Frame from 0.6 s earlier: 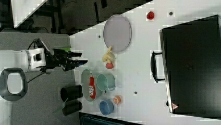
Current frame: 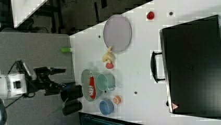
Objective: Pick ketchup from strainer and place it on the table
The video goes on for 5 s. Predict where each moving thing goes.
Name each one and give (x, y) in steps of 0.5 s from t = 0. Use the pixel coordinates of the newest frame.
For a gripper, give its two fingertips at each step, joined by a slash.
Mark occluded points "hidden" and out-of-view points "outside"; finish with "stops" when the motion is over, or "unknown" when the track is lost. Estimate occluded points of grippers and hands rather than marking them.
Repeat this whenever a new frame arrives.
red ketchup bottle: (92, 87) (92, 87) (92, 87) (92, 87) (92, 87) (92, 87) (91, 87) (88, 87) (76, 84) (65, 81) (76, 68)
black robot gripper: (66, 70)/(67, 85) (59, 81)/(64, 84) (63, 88)/(68, 86) (75, 91)/(79, 89) (92, 90)/(92, 88) (94, 89)/(94, 88) (94, 90)/(94, 88) (91, 90)/(90, 88) (79, 88)/(79, 86) (67, 85)/(67, 83) (78, 74)/(78, 72)

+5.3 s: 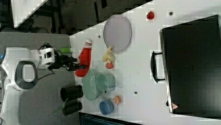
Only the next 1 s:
red ketchup bottle: (84, 60) (103, 63) (121, 66)
black robot gripper: (86, 67)/(85, 65) (104, 70)/(103, 68) (122, 74)/(120, 71)

